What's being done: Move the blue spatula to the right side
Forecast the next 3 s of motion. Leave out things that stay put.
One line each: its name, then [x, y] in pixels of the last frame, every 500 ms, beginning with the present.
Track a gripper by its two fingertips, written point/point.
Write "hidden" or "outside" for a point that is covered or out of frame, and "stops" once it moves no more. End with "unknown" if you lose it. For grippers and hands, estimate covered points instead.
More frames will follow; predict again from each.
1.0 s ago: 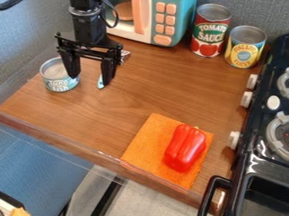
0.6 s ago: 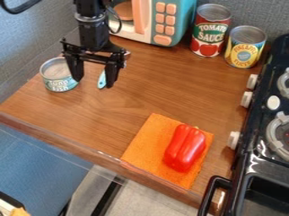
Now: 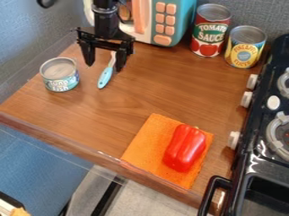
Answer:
blue-handled spatula: [112, 67] [112, 67] [112, 68] [140, 63] [183, 81] [188, 89] [191, 93]
black robot gripper: [90, 65]/[118, 71] [96, 71]/[117, 75] [102, 76]/[115, 79] [131, 70]/[145, 73] [173, 87]/[188, 91] [177, 94]/[194, 98] [180, 98]/[198, 102]

